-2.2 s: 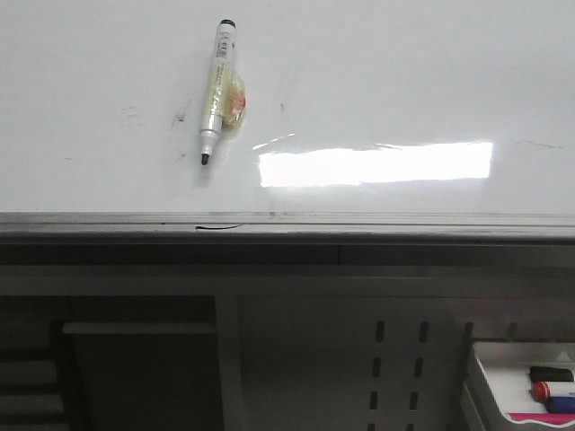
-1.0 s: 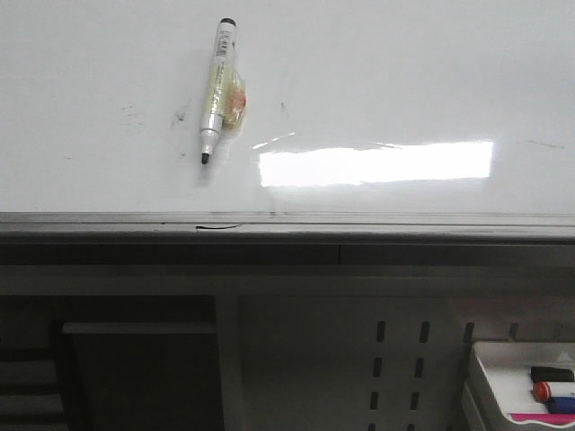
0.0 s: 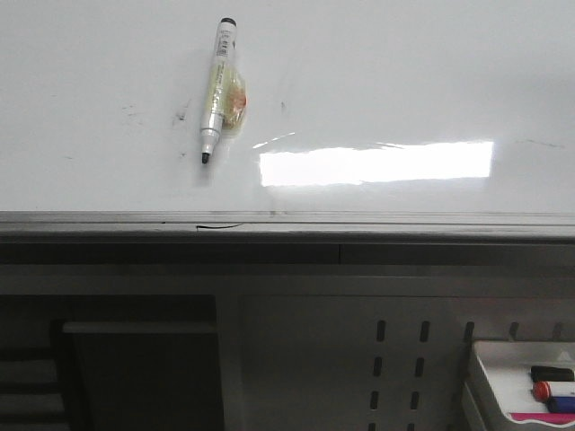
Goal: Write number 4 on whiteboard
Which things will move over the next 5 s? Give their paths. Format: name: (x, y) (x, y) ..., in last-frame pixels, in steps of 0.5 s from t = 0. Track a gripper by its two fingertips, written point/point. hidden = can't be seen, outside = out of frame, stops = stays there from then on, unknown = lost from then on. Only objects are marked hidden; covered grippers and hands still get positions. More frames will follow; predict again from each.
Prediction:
white marker with taped red magnet: (219, 91) (219, 91) (219, 91) (219, 91) (265, 86) (300, 51) (312, 4) (314, 4) (312, 6) (307, 10) (320, 48)
left gripper: outside (83, 22)/(135, 2) (139, 81)/(182, 67) (196, 140)/(230, 133) (221, 147)/(238, 132) (240, 127)/(245, 106) (247, 90)/(250, 69) (250, 91)/(252, 70) (247, 94)/(250, 73) (247, 103)/(242, 79) (253, 110)/(238, 83)
right gripper: outside outside outside outside outside outside outside (293, 8)/(302, 1) (282, 19)/(290, 2) (297, 24)/(300, 3) (305, 61)/(303, 33)

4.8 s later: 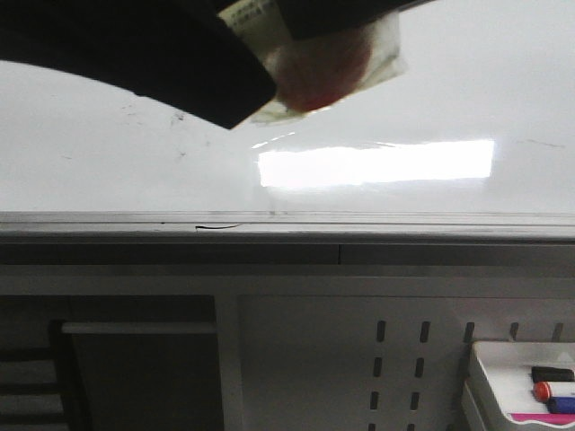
white marker with taped red magnet: (307, 11) (340, 103) (347, 77) (355, 52) (380, 42) (419, 44) (392, 77) (365, 111) (389, 118) (443, 99) (484, 46)
right gripper: (295, 27)/(298, 4) (320, 112)/(311, 76) (328, 83)/(325, 55) (336, 55)/(339, 34) (363, 46)/(367, 29) (401, 52)/(404, 34) (372, 84)/(375, 65) (344, 116)/(346, 96) (368, 121)/(372, 101) (424, 100)/(431, 80) (469, 44)/(473, 26)

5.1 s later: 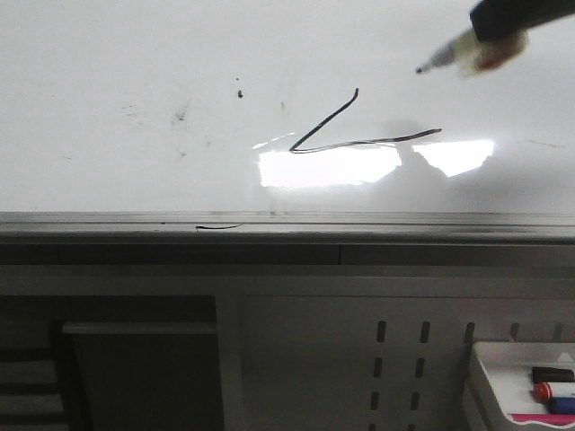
white marker with taped red magnet: (492, 35) (451, 48) (426, 37) (422, 76) (417, 116) (413, 155) (411, 89) (409, 22) (218, 2) (178, 0) (186, 0)
right gripper: (478, 32)/(482, 15) (437, 46)/(439, 27) (407, 35)/(411, 17) (403, 75)/(408, 56) (399, 115)/(404, 94) (395, 155)/(401, 133) (396, 92)/(401, 72) (397, 29)/(401, 12) outside outside outside

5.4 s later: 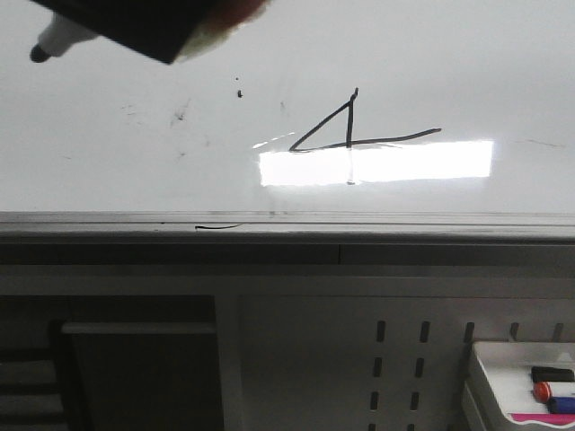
white marker with taped red magnet: (193, 0) (198, 0) (201, 0) (193, 4) (187, 14) (201, 121) (190, 108) (156, 64) (186, 75) (195, 88) (203, 90)
left gripper: (181, 45)/(171, 27) (176, 59)/(166, 38) (181, 63)/(171, 42) (173, 83)/(164, 60) (171, 97)/(163, 75) (172, 218)/(171, 191) (182, 189)/(177, 166) (160, 127)/(163, 112) (163, 126)/(200, 119) (172, 132)/(211, 126) (181, 135)/(221, 127)

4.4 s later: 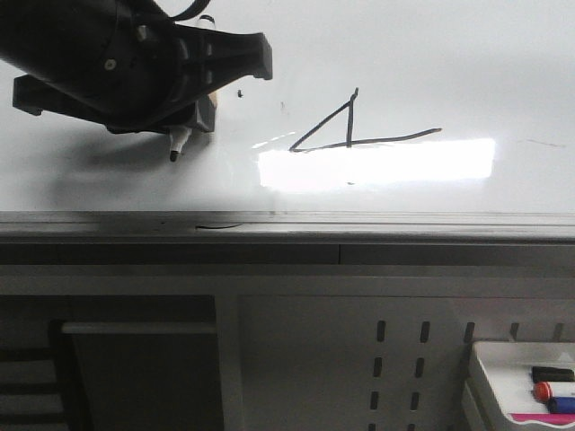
white marker with taped red magnet: (193, 88) (201, 89) (204, 91) (208, 91) (208, 100) (207, 111) stops
left gripper: (170, 132)/(209, 126) (180, 134)/(219, 126) (181, 135)/(222, 127) (178, 136)/(228, 126) (168, 136)/(242, 123) (156, 134)/(258, 119) (156, 115)/(260, 94) (162, 96)/(255, 70) outside outside outside

